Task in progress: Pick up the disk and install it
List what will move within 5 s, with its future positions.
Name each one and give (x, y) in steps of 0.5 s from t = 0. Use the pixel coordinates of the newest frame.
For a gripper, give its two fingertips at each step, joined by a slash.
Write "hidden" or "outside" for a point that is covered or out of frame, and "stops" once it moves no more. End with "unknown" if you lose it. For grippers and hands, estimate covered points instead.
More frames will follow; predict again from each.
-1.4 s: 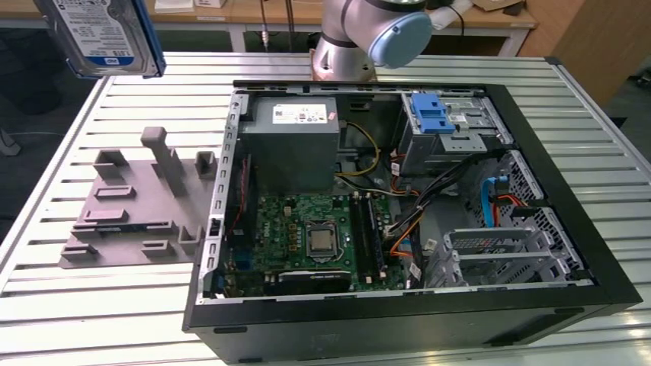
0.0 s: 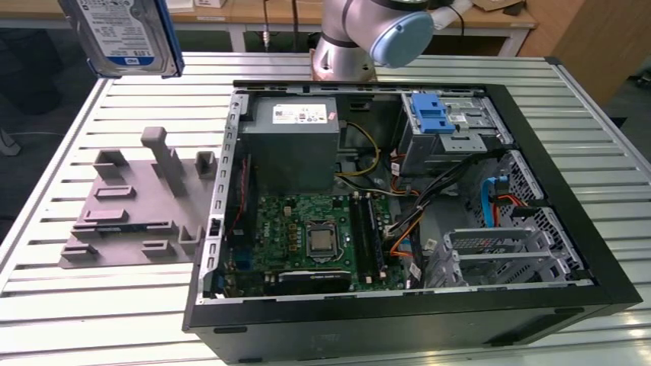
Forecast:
hard drive in blue caddy: (123, 22) (128, 22) (132, 22) (135, 23) (133, 25) (132, 28) (133, 29) (136, 30) (139, 31) stops

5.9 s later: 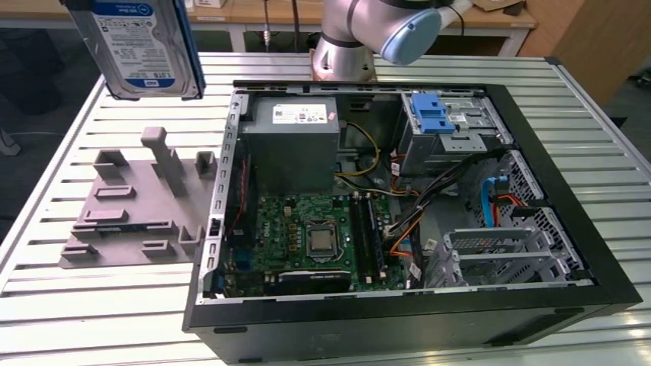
hard drive in blue caddy: (140, 41) (151, 41) (161, 42) (171, 42) (181, 42) (185, 42) (185, 42) (184, 46) (188, 48) (197, 49) (208, 49)
robot gripper: (79, 10)/(85, 3) (92, 11)/(98, 4) (105, 12)/(110, 4) (118, 12)/(123, 4) (129, 13)/(134, 5) (133, 13)/(138, 5) (133, 13)/(138, 5) (131, 18)/(136, 9) (136, 20)/(141, 11) (147, 21)/(152, 12) (159, 21)/(163, 12)

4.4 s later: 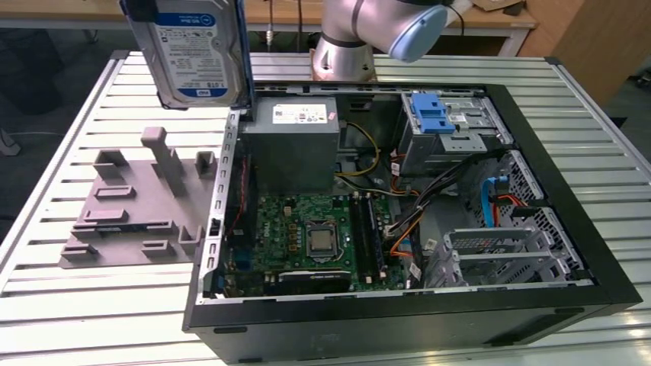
hard drive in blue caddy: (195, 49) (206, 49) (216, 49) (225, 49) (233, 49) (239, 49) (246, 49) (254, 49) (261, 49) (268, 49) (275, 49)
robot gripper: (144, 21)/(150, 12) (157, 21)/(161, 12) (169, 21)/(173, 12) (179, 21)/(183, 12) (187, 22)/(191, 13) (195, 22)/(198, 13) (203, 22)/(206, 13) (212, 22)/(214, 13) (220, 22)/(222, 13) (229, 22)/(231, 13) (237, 23)/(239, 14)

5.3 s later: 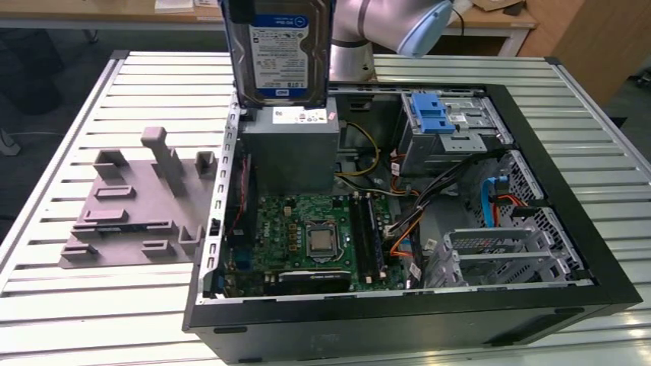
hard drive in blue caddy: (280, 49) (283, 50) (284, 53) (288, 54) (296, 55) (310, 55) (320, 55) (328, 55) (332, 57) (336, 59) (340, 59)
robot gripper: (242, 23)/(244, 14) (245, 24)/(247, 15) (246, 27)/(248, 17) (250, 29)/(252, 19) (258, 29)/(260, 19) (274, 30)/(275, 20) (285, 30)/(286, 20) (295, 31)/(296, 21) (299, 33)/(300, 23) (302, 35)/(303, 25) (307, 36)/(308, 25)

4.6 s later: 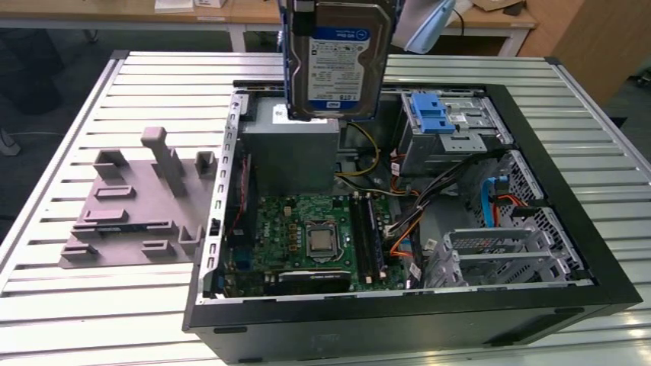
hard drive in blue caddy: (337, 59) (341, 59) (346, 59) (350, 59) (355, 59) (355, 59) (355, 59) (356, 59) (356, 60) (357, 62) (358, 65)
robot gripper: (303, 36)/(304, 25) (308, 36)/(309, 25) (313, 36)/(314, 25) (318, 36)/(319, 25) (323, 36)/(323, 25) (323, 36)/(323, 25) (324, 36)/(324, 25) (324, 36)/(324, 25) (324, 37)/(324, 27) (325, 39)/(325, 29) (325, 43)/(325, 33)

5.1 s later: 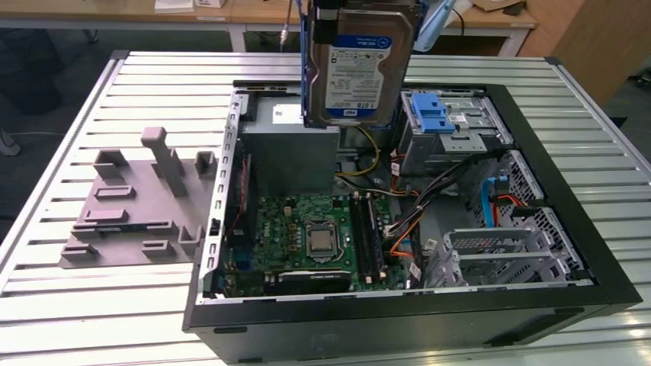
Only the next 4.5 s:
hard drive in blue caddy: (358, 66) (360, 72) (361, 79) (363, 85) (365, 91) (366, 96) stops
robot gripper: (325, 44)/(325, 34) (326, 51)/(326, 40) (327, 58)/(327, 47) (328, 65)/(328, 54) (329, 72)/(329, 60) (330, 79)/(330, 66) stops

